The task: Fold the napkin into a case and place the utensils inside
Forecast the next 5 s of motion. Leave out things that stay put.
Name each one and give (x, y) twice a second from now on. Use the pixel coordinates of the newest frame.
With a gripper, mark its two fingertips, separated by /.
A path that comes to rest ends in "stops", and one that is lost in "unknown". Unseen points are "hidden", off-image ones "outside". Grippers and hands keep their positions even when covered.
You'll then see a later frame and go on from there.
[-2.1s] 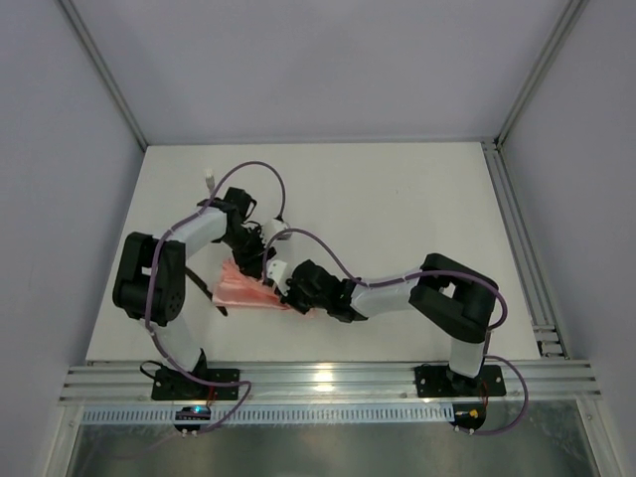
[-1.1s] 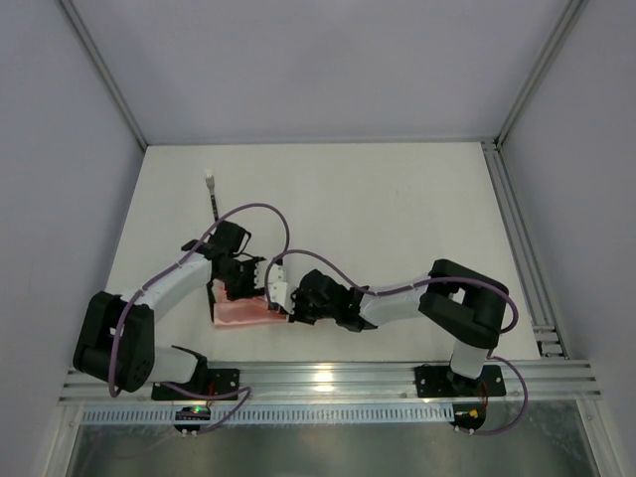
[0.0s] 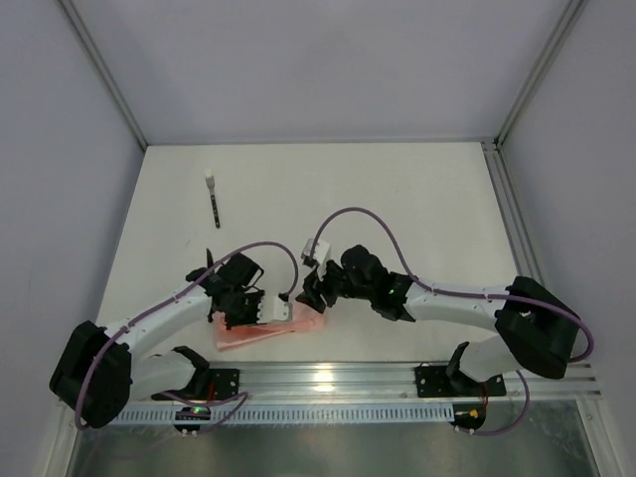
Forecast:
pink napkin: (266, 324) (266, 329) (266, 335) (270, 343) (272, 353) (272, 353) (272, 356) (281, 346) (309, 301) (327, 275) (326, 271)
robot's left gripper: (249, 323)/(249, 323) (250, 328)/(250, 328) (251, 340)/(250, 342) (254, 349)/(253, 351) (252, 360)/(252, 361) (254, 360)/(253, 363) (255, 361)/(253, 364) (257, 348)/(252, 361) (271, 292)/(271, 314) (285, 227)/(304, 245) (302, 232)/(304, 233)
robot's right gripper: (297, 298)/(304, 281) (315, 307)/(326, 301) (315, 316)/(324, 311) (311, 317)/(320, 311) (314, 321)/(324, 313) (289, 334)/(295, 324) (276, 349)/(278, 344) (276, 349)/(276, 349) (315, 293)/(315, 293) (333, 268)/(333, 268) (335, 267)/(335, 267)

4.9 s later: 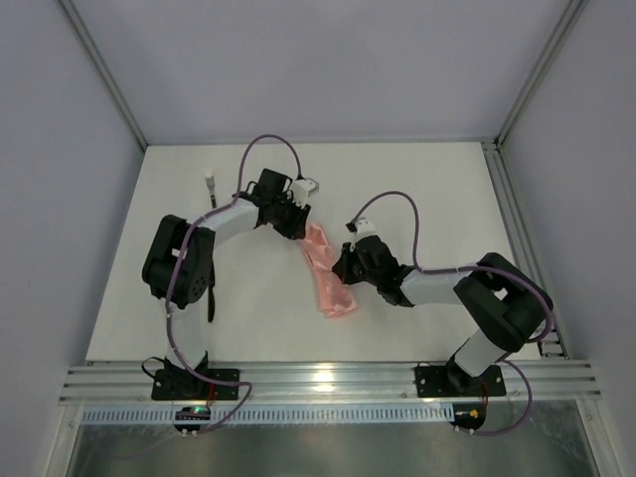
pink napkin: (327, 271) (323, 269) (324, 270) (324, 270) (324, 269) (323, 264) (321, 259) (322, 262) (319, 260) (315, 259) (311, 265)
robot's left gripper: (300, 233)/(304, 236) (304, 230)/(304, 230) (304, 232)/(304, 232) (303, 233)/(303, 233) (301, 233)/(301, 233) (295, 227)/(304, 235) (292, 223)/(299, 234) (302, 271)/(304, 287) (290, 201)/(310, 215) (299, 226)/(299, 226) (289, 236)/(289, 236)
robot's right gripper: (335, 267)/(335, 267) (328, 268)/(337, 267) (321, 283)/(334, 273) (319, 301)/(333, 289) (329, 290)/(329, 290) (324, 283)/(324, 283) (325, 278)/(325, 278) (325, 277)/(325, 277) (324, 277)/(324, 277) (318, 280)/(323, 276) (319, 247)/(335, 236)

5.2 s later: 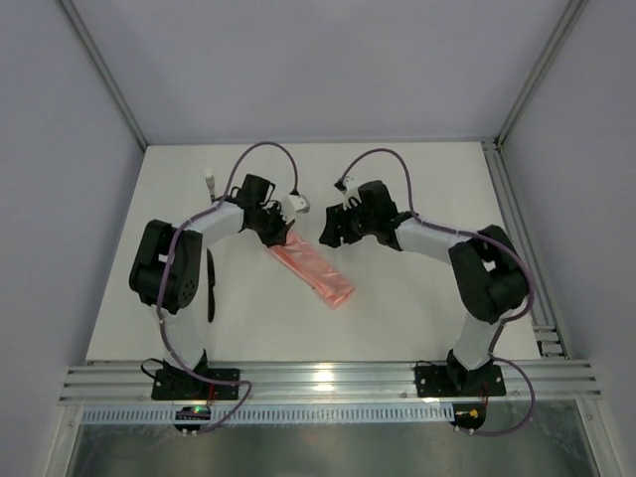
pink napkin: (310, 269) (310, 272) (302, 281) (325, 288) (340, 294) (338, 290) (336, 284) (332, 281) (330, 285) (333, 293) (334, 292)
robot's left gripper: (286, 243)/(286, 243) (282, 249)/(282, 249) (280, 247)/(281, 248) (280, 213)/(293, 230) (316, 274)/(327, 297) (322, 295)/(331, 312) (322, 302)/(322, 302) (309, 275)/(309, 275) (312, 276)/(312, 277) (317, 280)/(316, 282) (316, 281)/(315, 282)
robot's right gripper: (320, 242)/(335, 235) (302, 250)/(308, 249) (296, 260)/(296, 260) (345, 269)/(345, 269) (359, 280)/(359, 280) (359, 280)/(359, 280) (360, 282)/(364, 286) (383, 222)/(395, 224) (337, 260)/(343, 258) (329, 287)/(333, 284) (329, 278)/(335, 275)

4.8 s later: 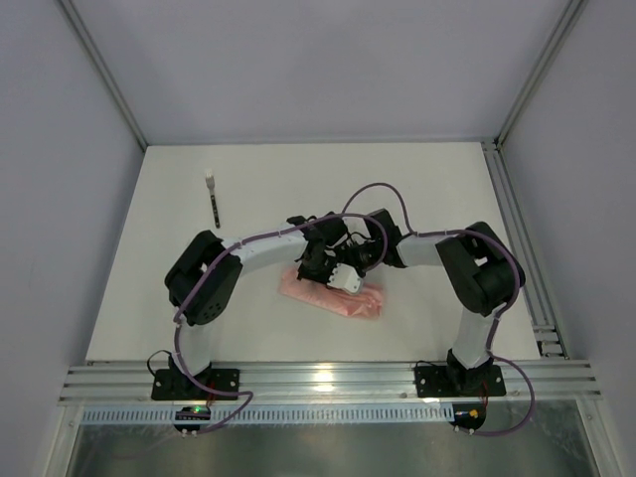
pink napkin: (333, 293) (335, 291) (338, 288) (342, 287) (346, 284) (343, 279) (340, 279) stops
robot's left gripper: (316, 281)/(315, 283) (316, 281)/(316, 282) (318, 278)/(318, 279) (320, 281)/(320, 282) (323, 276)/(323, 276) (322, 273)/(322, 274) (324, 267)/(324, 273) (300, 238)/(307, 252) (294, 270)/(300, 278) (295, 279)/(298, 283) (308, 296)/(308, 296)
robot's right gripper: (327, 287)/(331, 284) (327, 274)/(332, 270) (332, 279)/(334, 277) (332, 276)/(338, 272) (362, 248)/(369, 246) (367, 277)/(367, 277) (360, 276)/(360, 276) (356, 270)/(356, 270) (352, 282)/(352, 282) stops

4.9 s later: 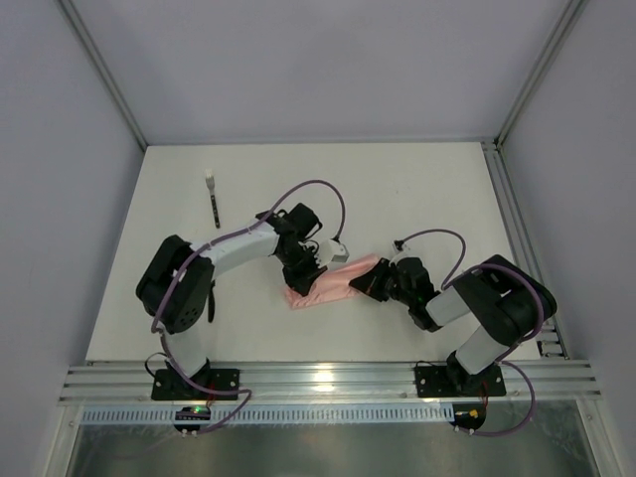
pink napkin: (336, 281) (334, 282) (333, 283) (332, 284) (331, 287) (332, 292) (330, 289) (331, 275) (334, 269) stops
robot's left gripper: (307, 295)/(307, 295) (303, 284)/(305, 291) (293, 278)/(299, 285) (294, 281)/(299, 287) (299, 288)/(299, 288) (312, 306)/(312, 306) (308, 303)/(308, 303) (305, 261)/(305, 261) (314, 264)/(314, 264) (308, 277)/(308, 277) (309, 265)/(309, 265)
robot's right gripper: (351, 282)/(351, 282) (349, 283)/(349, 283) (349, 283)/(349, 283) (349, 283)/(349, 283) (349, 283)/(349, 283) (347, 283)/(347, 283) (343, 286)/(345, 286) (333, 274)/(334, 274) (328, 270)/(328, 270) (329, 270)/(329, 270) (328, 275)/(328, 275)

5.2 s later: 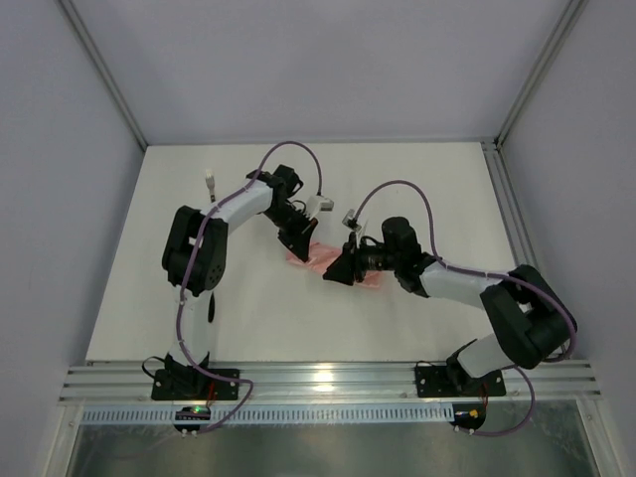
pink napkin: (336, 265) (336, 266) (337, 267) (337, 268) (337, 265) (337, 265) (338, 265) (338, 263) (337, 259) (340, 256) (344, 252)
robot's left gripper: (308, 261)/(308, 261) (308, 262)/(308, 262) (309, 262)/(309, 262) (306, 263)/(308, 265) (298, 237)/(304, 243) (296, 231)/(302, 237) (301, 237)/(308, 247) (308, 238)/(310, 242) (305, 236)/(305, 236) (304, 236)/(304, 236) (310, 246)/(310, 246)
robot's right gripper: (323, 276)/(327, 270) (315, 271)/(322, 251) (306, 269)/(313, 252) (307, 267)/(307, 267) (309, 258)/(309, 258) (309, 263)/(309, 263) (310, 265)/(310, 265) (312, 267)/(312, 267) (312, 260)/(312, 260) (314, 257)/(314, 257) (317, 243)/(317, 243)

